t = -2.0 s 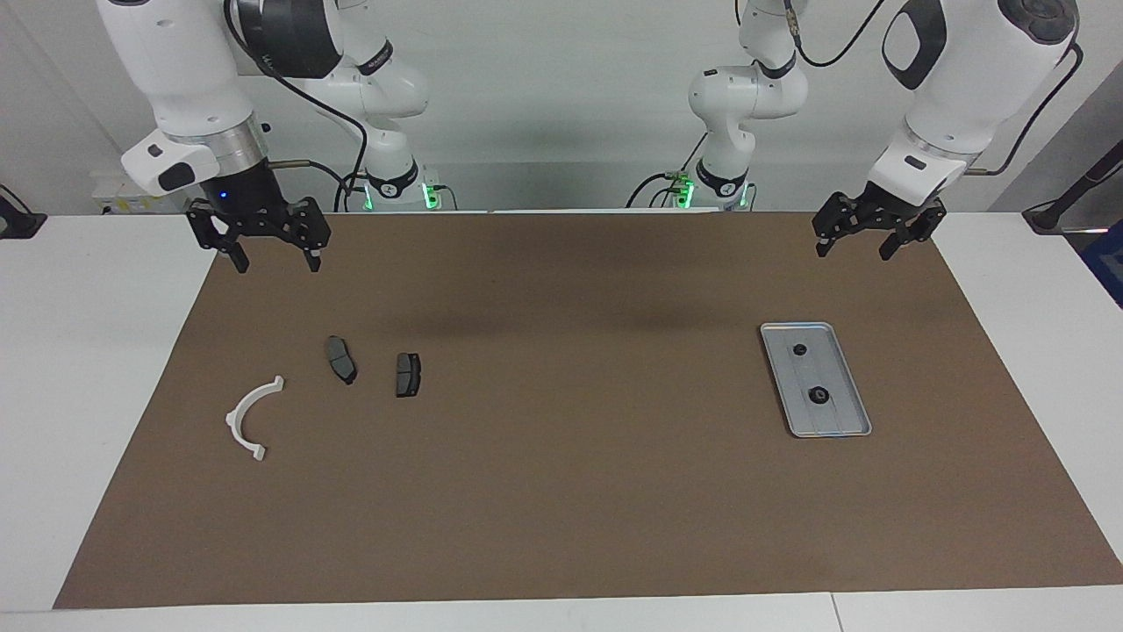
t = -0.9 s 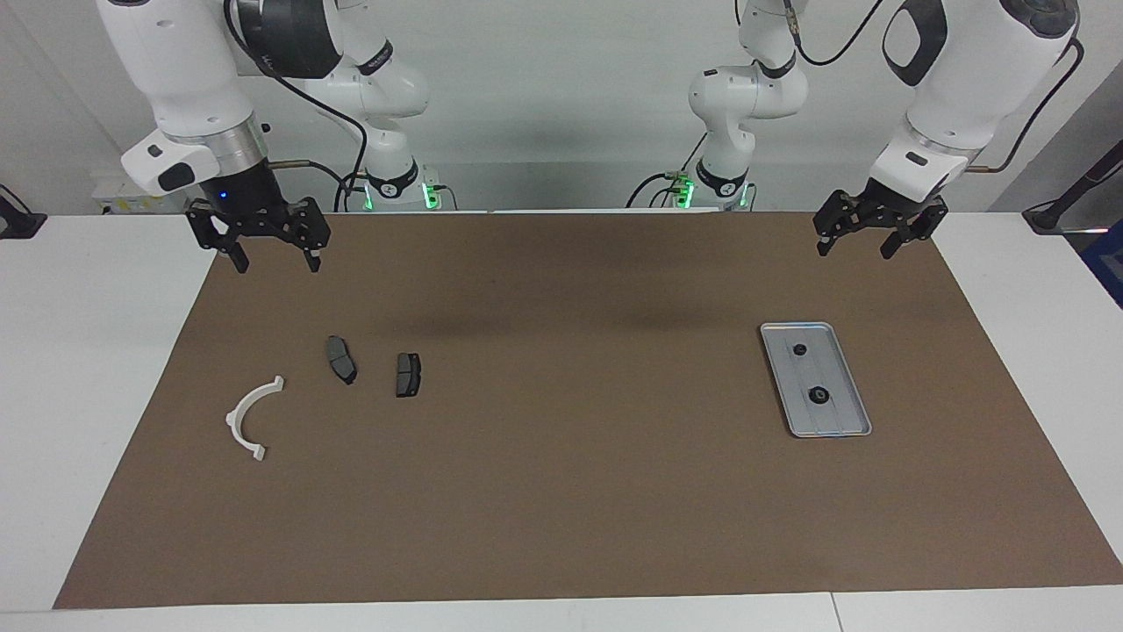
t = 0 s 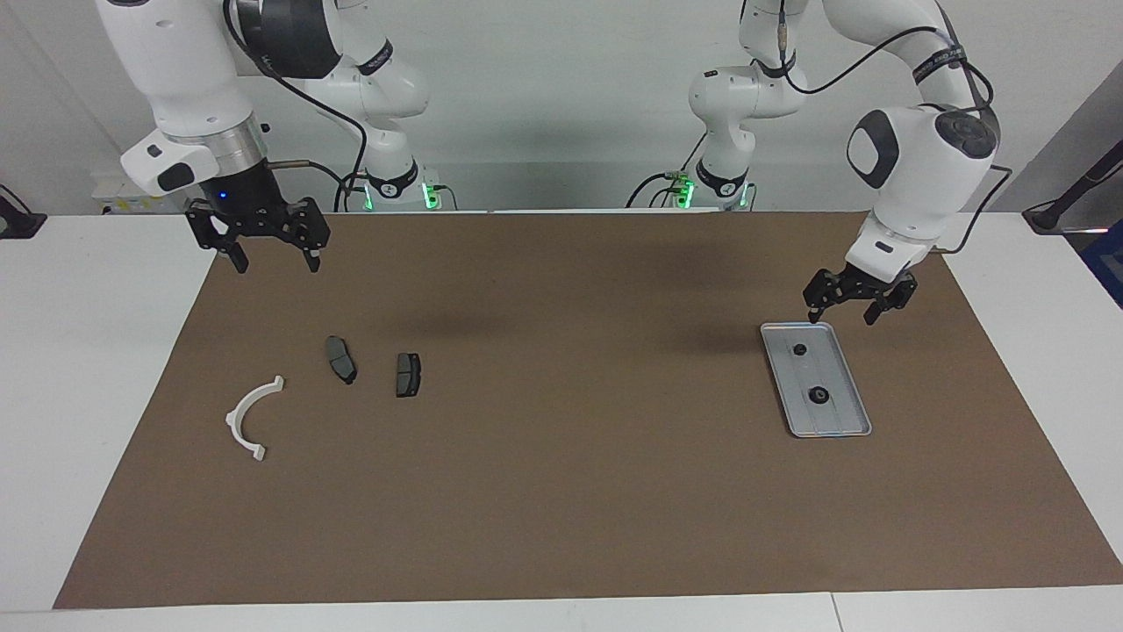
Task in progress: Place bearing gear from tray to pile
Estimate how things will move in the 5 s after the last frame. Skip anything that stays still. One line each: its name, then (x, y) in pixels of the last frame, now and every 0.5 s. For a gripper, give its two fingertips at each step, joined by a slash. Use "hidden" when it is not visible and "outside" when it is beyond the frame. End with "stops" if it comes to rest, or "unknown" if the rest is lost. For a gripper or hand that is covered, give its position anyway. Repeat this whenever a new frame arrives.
small black bearing gear: (800, 349) (800, 349) (800, 349) (800, 349) (800, 349) (800, 349) (800, 349) (800, 349) (800, 349) (811, 353) (747, 349)
robot's left gripper: (817, 321)/(869, 321) (828, 360)/(878, 362) (813, 365)/(860, 367) (800, 358)/(845, 360) (796, 348)/(840, 350) (783, 348)/(826, 349) (782, 350)/(823, 351) (784, 351)/(821, 351) (796, 354)/(807, 354) (819, 357)/(832, 357) (757, 352)/(770, 349)
robot's right gripper: (245, 268)/(312, 267) (243, 268)/(310, 268) (242, 268)/(309, 268) (246, 268)/(313, 268) (243, 269)/(309, 269) (254, 275)/(317, 275) (263, 288)/(323, 289) (268, 305)/(327, 305) (284, 310)/(342, 309) (288, 327)/(346, 326) (294, 337)/(349, 339)

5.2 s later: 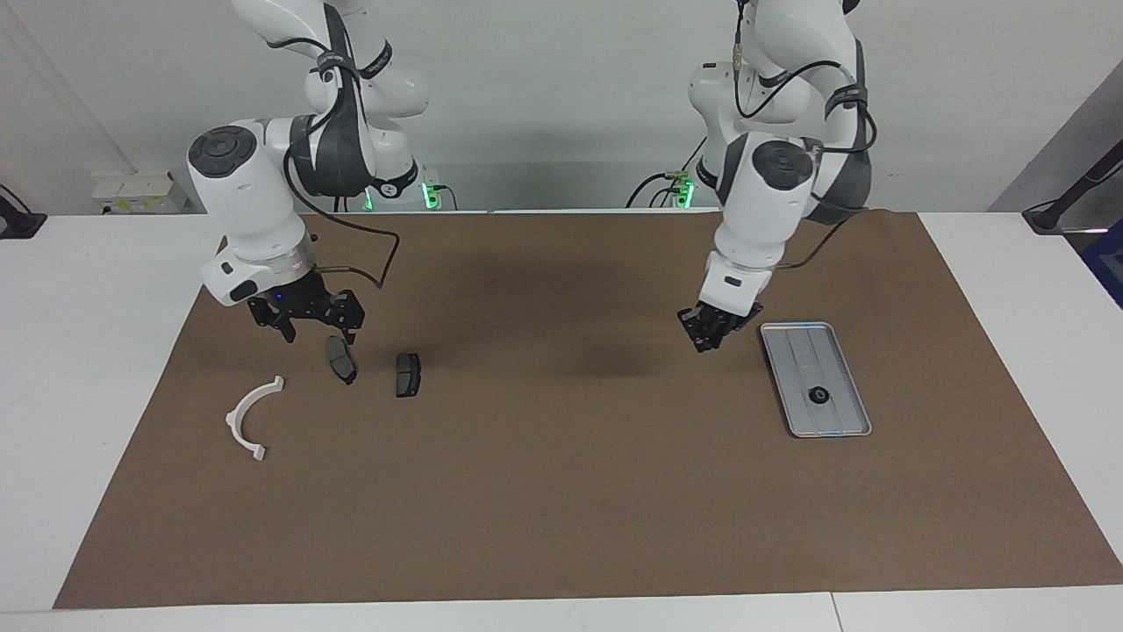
small black bearing gear: (704, 346) (611, 381) (591, 373) stops
robot's left gripper: (704, 350)/(716, 347) (612, 387)/(624, 383) (587, 378)/(597, 374) (591, 379)/(602, 375) (587, 385)/(618, 373) (673, 387)/(721, 373) (801, 388)/(853, 382) (832, 392)/(884, 390) (848, 407)/(899, 406) (833, 408)/(883, 408) (817, 410)/(865, 410)
robot's right gripper: (294, 339)/(349, 341) (292, 341)/(348, 343) (295, 338)/(347, 347) (298, 335)/(346, 350) (299, 335)/(347, 350) (307, 335)/(356, 349) (369, 328)/(415, 345) (444, 323)/(487, 343) (498, 327)/(539, 350) (548, 343)/(587, 370) (577, 360)/(617, 386)

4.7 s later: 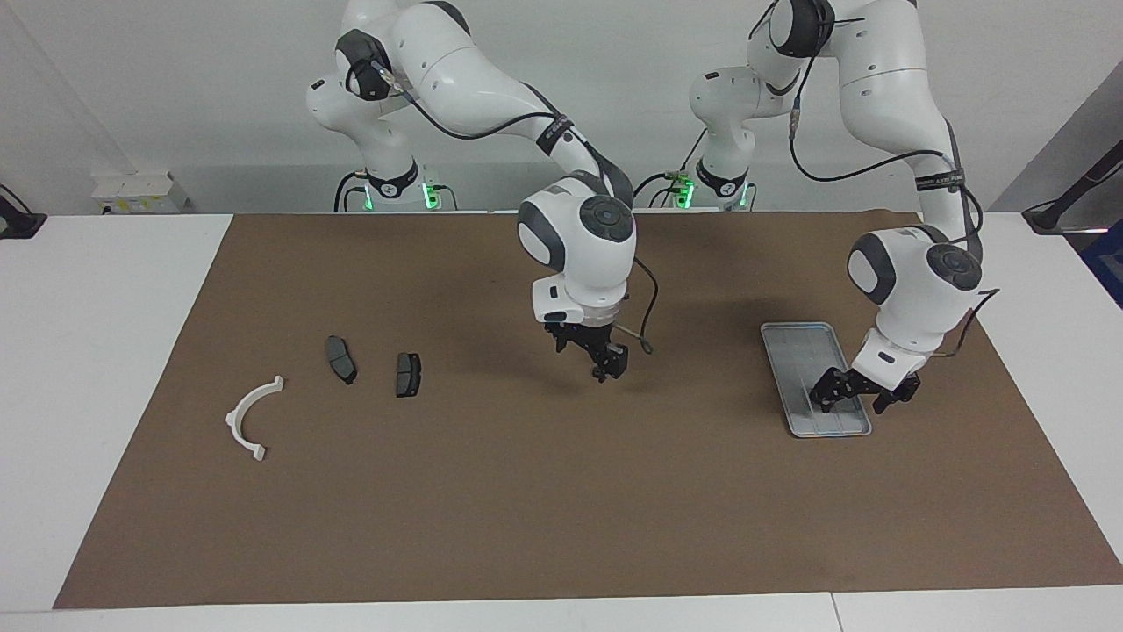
small black bearing gear: (598, 372) (598, 372) (598, 372) (598, 372) (598, 372) (598, 372) (599, 372) (600, 372) (588, 370) (507, 370) (391, 386)
robot's left gripper: (830, 410)/(879, 410) (811, 409)/(859, 410) (808, 395)/(856, 396) (798, 385)/(844, 386) (799, 385)/(845, 386) (802, 389)/(849, 389) (804, 391)/(845, 391) (807, 395)/(842, 394) (805, 399)/(833, 398) (810, 400)/(827, 399) (825, 398)/(843, 397)
robot's right gripper: (562, 352)/(601, 379) (578, 361)/(618, 387) (586, 363)/(627, 387) (581, 367)/(620, 391) (584, 370)/(616, 390) (589, 371)/(607, 383) (590, 371)/(607, 382) (594, 374)/(603, 380) (578, 369)/(588, 375) (504, 367)/(516, 373) (382, 388)/(397, 391)

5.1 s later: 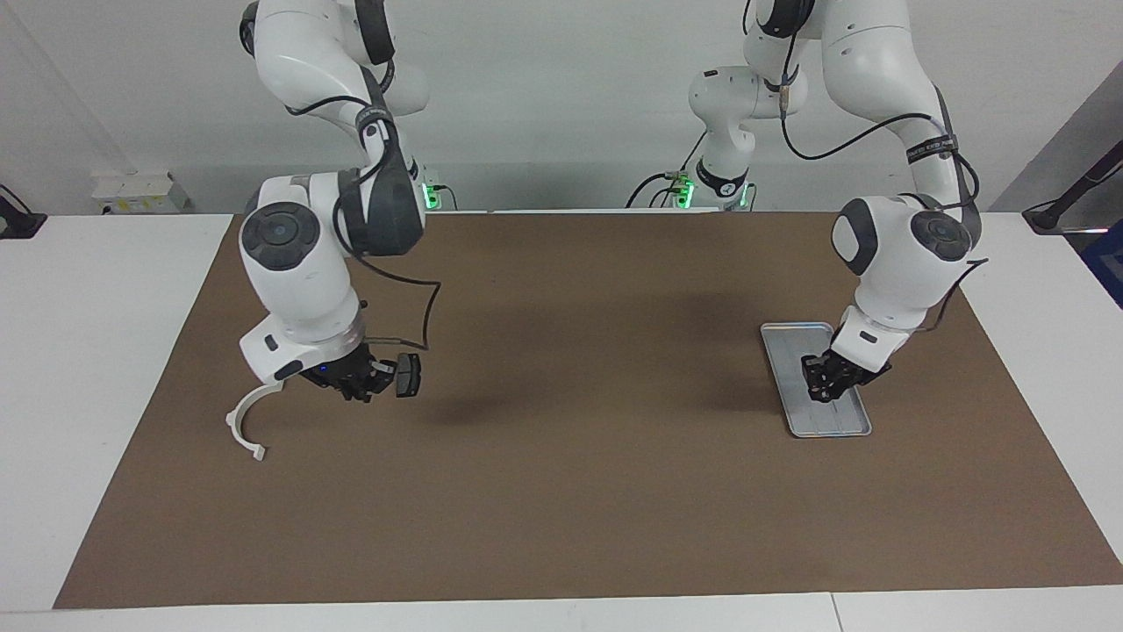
small black bearing gear: (356, 393) (312, 424) (311, 440) (316, 449) stops
large black bearing gear: (821, 393) (704, 368) (617, 348) (596, 363) stops
robot's left gripper: (818, 397)/(836, 396) (699, 373)/(717, 368) (612, 355)/(628, 348) (592, 373)/(608, 366) (583, 372)/(598, 366) (583, 373)/(598, 367) (580, 378)/(607, 367) (596, 393)/(637, 375) (708, 336)/(761, 322) (868, 264)/(932, 261) (851, 270)/(913, 272)
robot's right gripper: (353, 395)/(368, 397) (306, 427)/(320, 428) (304, 443)/(318, 443) (309, 452)/(322, 453) (309, 455)/(323, 455) (309, 455)/(324, 455) (294, 451)/(346, 450) (300, 438)/(354, 438) (366, 384)/(420, 394) (476, 343)/(522, 363) (532, 325)/(577, 344)

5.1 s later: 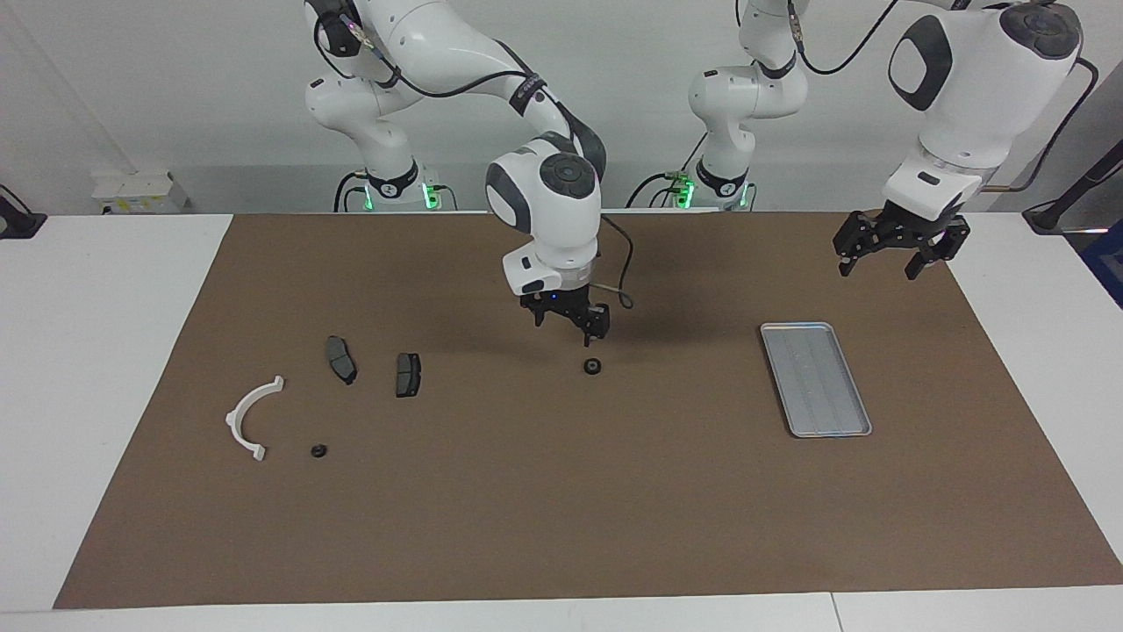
large black bearing gear: (591, 367) (591, 367) (591, 367) (591, 367) (591, 367) (588, 365) (580, 363) (560, 367) (486, 373) (401, 393) (358, 411)
robot's left gripper: (849, 271)/(910, 273) (854, 260)/(917, 262) (852, 270)/(916, 274) (853, 275)/(917, 279) (848, 298)/(910, 302) (852, 303)/(917, 307) (853, 303)/(917, 307) (827, 303)/(891, 307) (822, 281)/(885, 284) (831, 261)/(895, 264) (850, 233)/(913, 233)
robot's right gripper: (541, 325)/(586, 344) (565, 344)/(606, 363) (570, 352)/(610, 370) (568, 353)/(608, 371) (568, 354)/(605, 371) (574, 358)/(597, 368) (578, 360)/(592, 366) (556, 365)/(571, 373) (474, 365)/(492, 372) (379, 387)/(400, 390) (350, 408)/(370, 409)

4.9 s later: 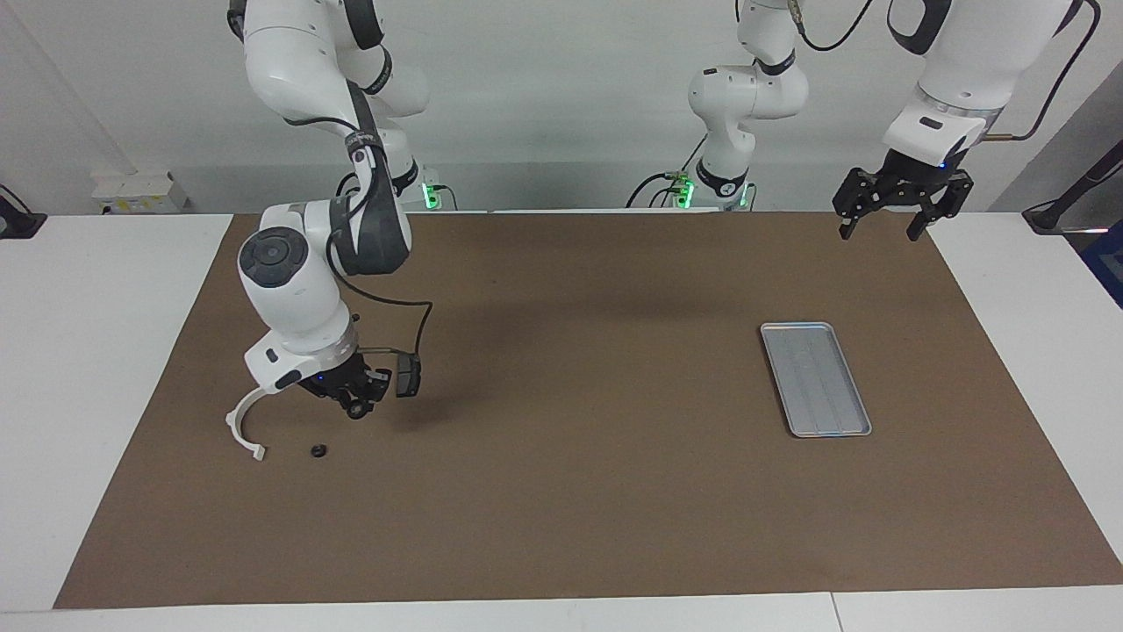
large black bearing gear: (356, 409) (371, 429) (379, 446) stops
robot's right gripper: (349, 406)/(369, 408) (363, 426)/(382, 427) (372, 444)/(391, 445) (372, 445)/(390, 446) (372, 445)/(391, 446) (364, 443)/(403, 445) (356, 441)/(406, 443) (336, 429)/(388, 433) (329, 423)/(380, 428) (321, 423)/(373, 429) (314, 423)/(365, 429)

